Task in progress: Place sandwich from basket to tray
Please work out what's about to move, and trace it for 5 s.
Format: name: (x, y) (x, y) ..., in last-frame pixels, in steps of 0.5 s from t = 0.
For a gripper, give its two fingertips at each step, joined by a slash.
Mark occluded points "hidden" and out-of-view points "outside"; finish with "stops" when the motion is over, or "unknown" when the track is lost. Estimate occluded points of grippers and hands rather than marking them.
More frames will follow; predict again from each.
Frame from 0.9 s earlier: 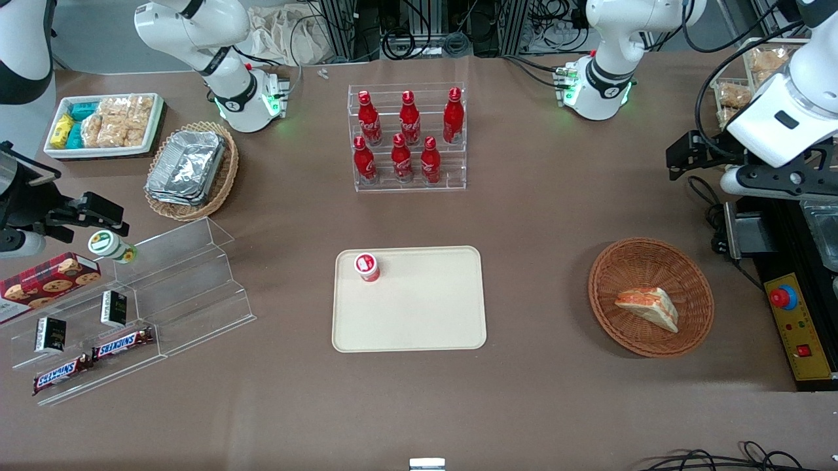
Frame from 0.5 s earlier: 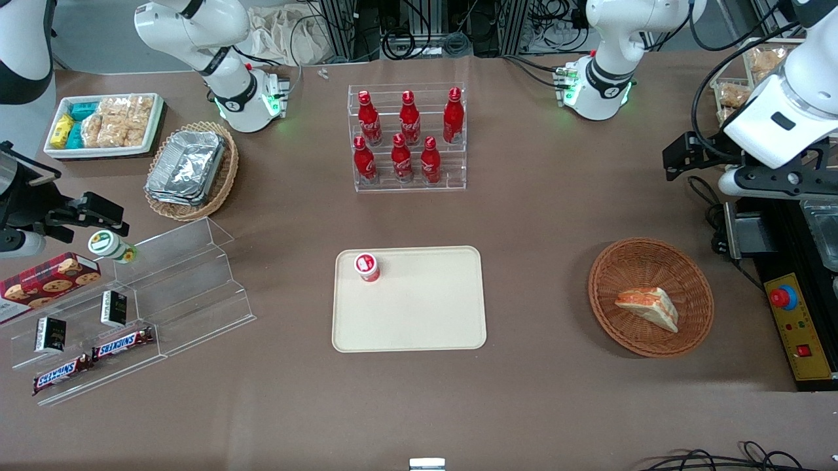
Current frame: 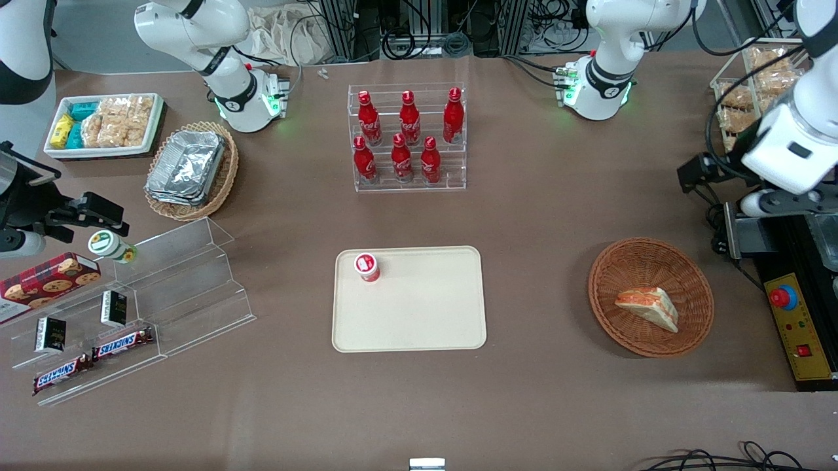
triangular sandwich: (649, 307) (649, 307) (649, 307) (649, 307) (649, 307) (652, 311) (668, 300) (592, 300) (510, 300) (467, 300) (467, 301)
gripper: (683, 191)/(739, 186) (718, 221)/(763, 198) (703, 258)/(730, 225) (677, 304)/(689, 269) (658, 316)/(666, 282) (655, 316)/(658, 301) (673, 304)/(677, 296) (569, 274)/(577, 271) (497, 282)/(504, 282) (461, 287)/(467, 288) (456, 294)/(478, 295)

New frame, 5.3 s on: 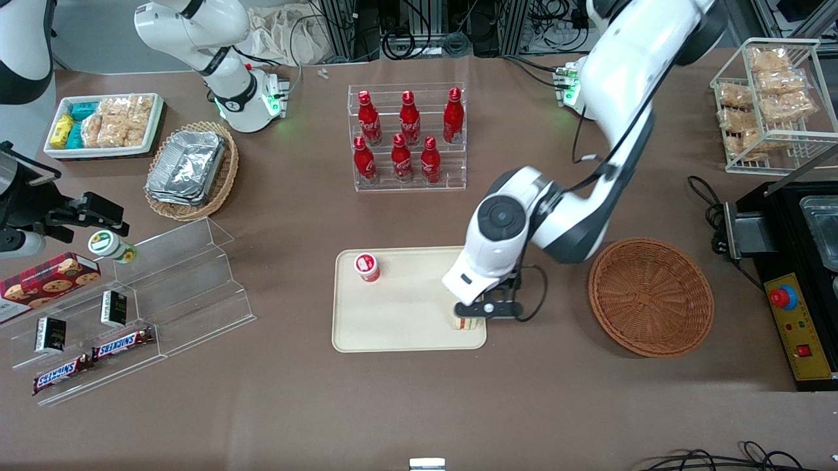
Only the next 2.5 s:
gripper: (462, 292)/(500, 291) (566, 248)/(615, 248) (683, 205)/(737, 211) (723, 182)/(781, 188) (711, 174)/(769, 179) unknown

